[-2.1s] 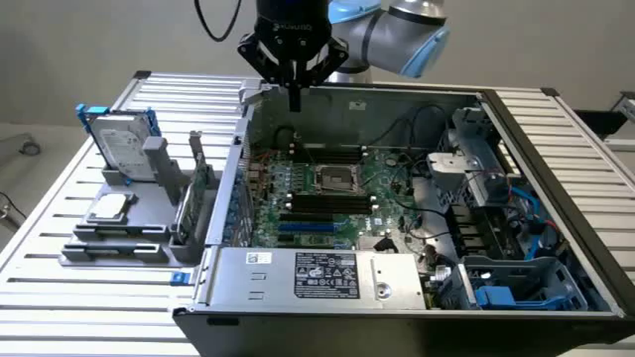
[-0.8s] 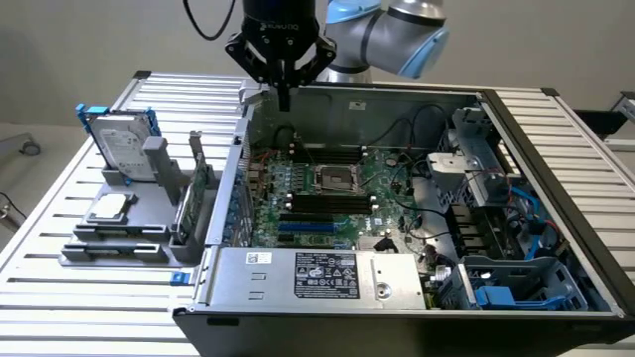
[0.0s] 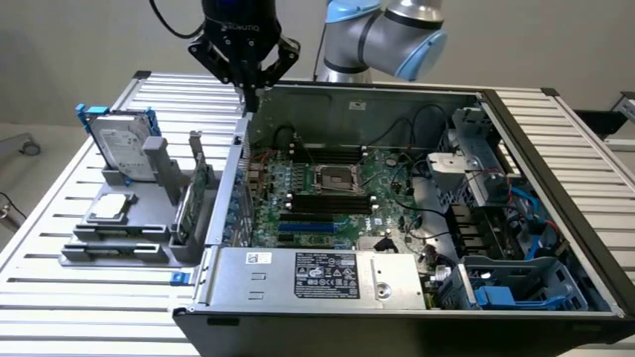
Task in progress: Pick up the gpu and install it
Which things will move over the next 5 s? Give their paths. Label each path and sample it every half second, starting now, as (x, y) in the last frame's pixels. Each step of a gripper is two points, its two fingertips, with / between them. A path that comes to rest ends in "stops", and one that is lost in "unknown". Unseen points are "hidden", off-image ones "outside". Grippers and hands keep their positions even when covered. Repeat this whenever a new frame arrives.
gripper: (254, 108)/(254, 108) (236, 109)/(235, 109) (217, 111)/(217, 111) (200, 114)/(200, 114) (184, 118)/(184, 118) (174, 120)/(174, 120) (174, 120)/(174, 120) (174, 120)/(174, 120) (176, 120)/(171, 120) (183, 123)/(163, 121) (183, 131)/(163, 129)

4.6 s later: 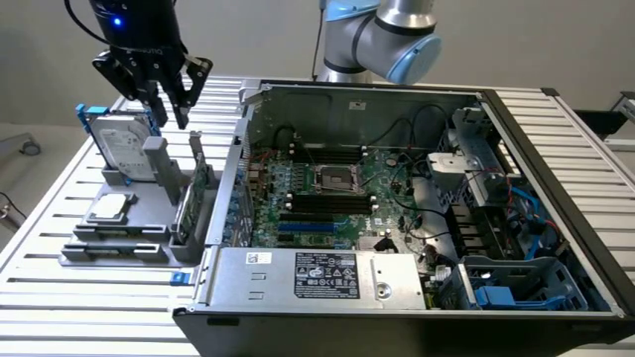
gripper: (183, 124)/(163, 122) (183, 133)/(163, 131) (183, 140)/(163, 139) (183, 148)/(164, 146) (184, 155)/(164, 153) (184, 162)/(165, 161) (185, 167)/(166, 166) (186, 171)/(167, 171) (187, 176)/(168, 176) (188, 180)/(170, 180) (190, 184)/(171, 184)

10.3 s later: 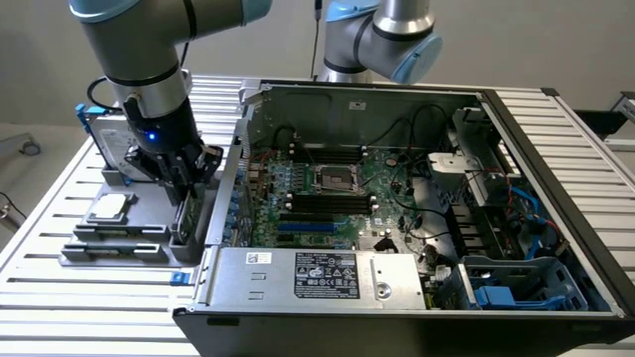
graphics card: (189, 199) (185, 192) (181, 183) (177, 172) (175, 161) (174, 150) (176, 140) (186, 127) (200, 117) (217, 113) (234, 112)
gripper: (194, 194)/(183, 194) (190, 185)/(180, 185) (187, 175)/(176, 174) (183, 164)/(172, 164) (180, 152)/(168, 152) (178, 140)/(166, 140) (180, 127)/(167, 126) (191, 113)/(178, 112) (206, 98)/(192, 98) (224, 95)/(210, 95) (242, 96)/(229, 95)

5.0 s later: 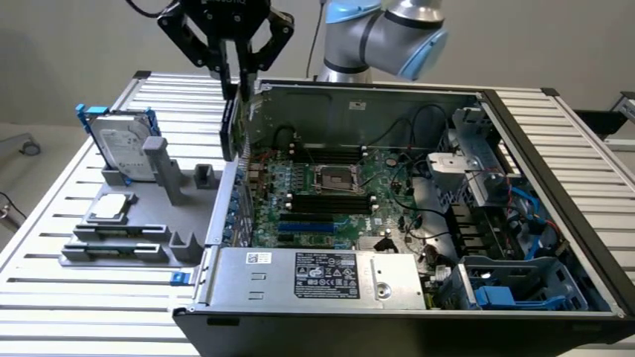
graphics card: (234, 112) (254, 114) (273, 116) (293, 118) (313, 120) (331, 123) (344, 127) (348, 129) stops
gripper: (242, 96)/(229, 95) (261, 96)/(248, 96) (280, 97)/(267, 96) (299, 99)/(285, 98) (317, 102)/(304, 101) (335, 106)/(322, 106) (351, 112)/(339, 111) stops

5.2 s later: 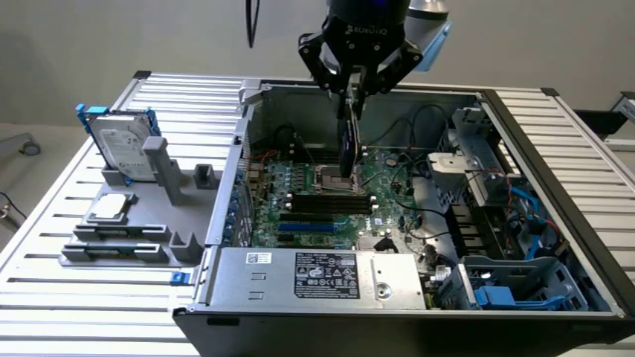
graphics card: (348, 130) (349, 133) (349, 136) (348, 138) (347, 140) (345, 142) (344, 143) (342, 145) (341, 146) stops
gripper: (352, 114)/(339, 113) (351, 117)/(338, 117) (350, 120)/(338, 121) (348, 123)/(337, 125) (347, 127)/(336, 129) (346, 130)/(336, 133) (345, 133)/(336, 137) (345, 135)/(336, 139) (344, 137)/(336, 142) (343, 140)/(336, 145) (342, 142)/(336, 148)

